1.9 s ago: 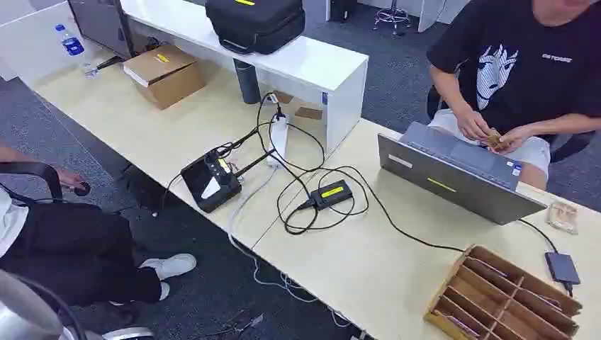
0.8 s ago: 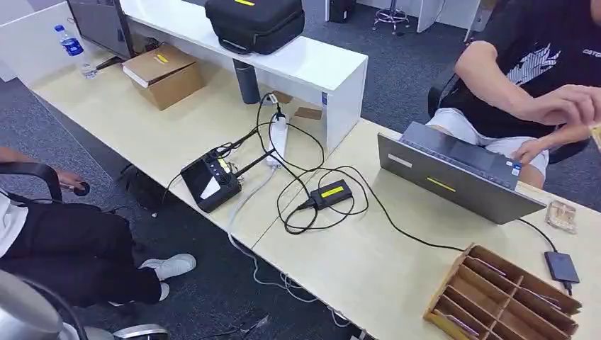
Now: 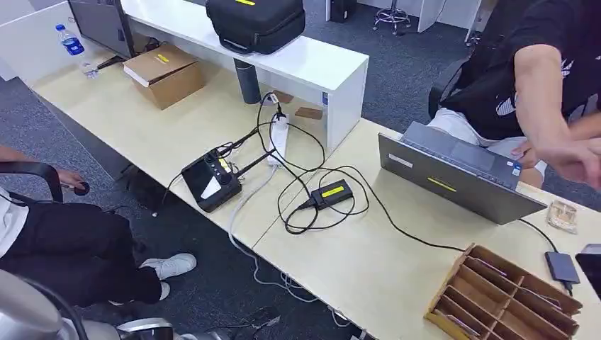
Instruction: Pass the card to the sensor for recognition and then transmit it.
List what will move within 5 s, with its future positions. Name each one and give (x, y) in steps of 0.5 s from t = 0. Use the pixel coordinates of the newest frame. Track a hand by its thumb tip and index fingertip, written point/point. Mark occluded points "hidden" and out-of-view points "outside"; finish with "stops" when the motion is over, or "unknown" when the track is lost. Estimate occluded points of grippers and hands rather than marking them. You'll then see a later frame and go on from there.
gold card in clear sleeve: hidden (589, 230) (596, 286) hidden hidden hidden hidden hidden hidden (583, 222) (558, 194)
five-fingered robot hand: outside outside outside outside outside outside outside outside outside (592, 231)/(598, 212) (559, 204)/(570, 182)
human hand (person in black shirt) on the left: (593, 177)/(600, 167) (578, 149)/(598, 153) (483, 120)/(489, 128) (475, 128)/(480, 137) (476, 133)/(480, 141) (485, 134)/(486, 140) (485, 134)/(486, 142) (494, 115)/(498, 122) (563, 94)/(579, 92) (562, 165)/(568, 169) (535, 188)/(528, 198)
human hand (person in black shirt) on the right: (514, 152)/(518, 162) (513, 150)/(517, 162) (501, 144)/(503, 155) (498, 143)/(501, 154) (494, 142)/(497, 150) (489, 140)/(493, 147) (489, 140)/(493, 147) (489, 134)/(491, 141) (488, 145)/(489, 151) (490, 147)/(493, 152) (497, 147)/(501, 154)

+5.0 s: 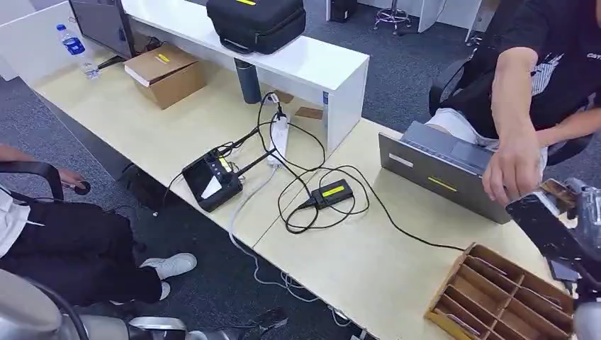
gold card in clear sleeve: (558, 194) (553, 147) (560, 181) (566, 215) stops
picture card in clear sleeve: (542, 301) (542, 301) (542, 301) (542, 301) (542, 301) (542, 301) (542, 301) (544, 295) (550, 292) (562, 263) (575, 227)
five-fingered robot hand: (559, 204)/(570, 182) (547, 205)/(564, 142) (516, 261)/(558, 199) (485, 317)/(552, 255) (511, 315)/(569, 260) (524, 309)/(577, 259) (532, 302)/(571, 268) (542, 302)/(564, 283) (546, 305)/(568, 279) (557, 276)/(578, 250) (571, 239)/(589, 215)
human hand (person in black shirt) on the left: (535, 188)/(528, 198) (545, 145)/(539, 150) (561, 180)/(556, 191) (578, 215)/(573, 232) (553, 169)/(549, 180) (528, 139)/(524, 148) (511, 137)/(508, 147) (512, 139)/(510, 149) (513, 140)/(510, 149) (532, 149)/(532, 158) (556, 160)/(559, 169)

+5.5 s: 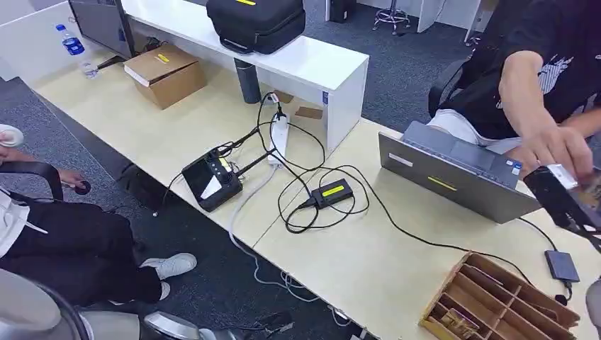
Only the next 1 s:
picture card in clear sleeve: (589, 192) (583, 187) (574, 175)
five-fingered robot hand: (584, 202)/(599, 180) (580, 201)/(599, 176) (542, 200)/(597, 148)
human hand (person in black shirt) on the left: (579, 172)/(587, 180) (571, 170)/(575, 180) (566, 165)/(574, 171)

